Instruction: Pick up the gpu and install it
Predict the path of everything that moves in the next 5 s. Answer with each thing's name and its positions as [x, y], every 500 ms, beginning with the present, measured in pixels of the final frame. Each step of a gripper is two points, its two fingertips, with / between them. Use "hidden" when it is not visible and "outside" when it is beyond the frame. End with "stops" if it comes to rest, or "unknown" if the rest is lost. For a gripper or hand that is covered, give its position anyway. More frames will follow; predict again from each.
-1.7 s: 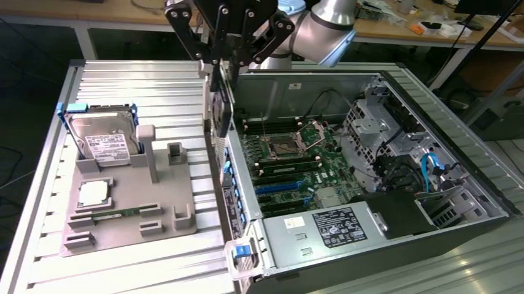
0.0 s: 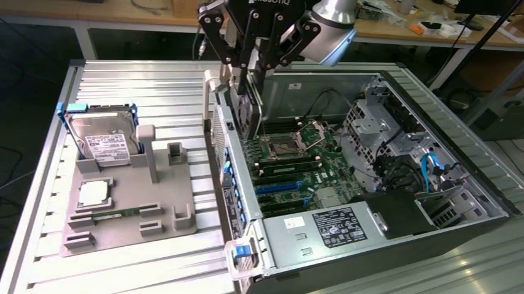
graphics card with black fan: [244, 99] [249, 98] [254, 98] [259, 97] [264, 96] [272, 95] [280, 95] [288, 94] [295, 93] [302, 92] [309, 91]
gripper: [255, 90]/[243, 91] [259, 90]/[246, 91] [262, 90]/[250, 90] [266, 90]/[254, 90] [275, 90]/[263, 90] [286, 89]/[275, 89] [295, 89]/[283, 89] [302, 89]/[291, 89] [309, 88]/[298, 88] [316, 88]/[305, 88] [323, 88]/[312, 88]

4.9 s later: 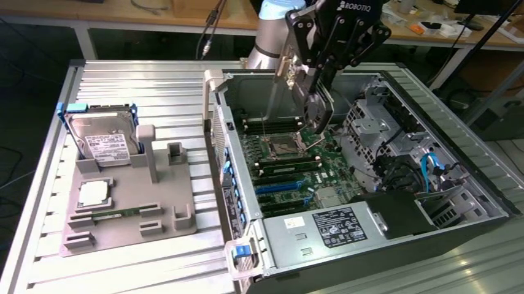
graphics card with black fan: [308, 91] [313, 91] [319, 90] [324, 90] [329, 89] [333, 89] [336, 88] [339, 88] stops
gripper: [321, 88]/[311, 88] [327, 88]/[317, 88] [333, 87]/[322, 88] [339, 87]/[329, 87] [344, 86]/[334, 86] [350, 86]/[340, 86] [356, 85]/[346, 86] stops

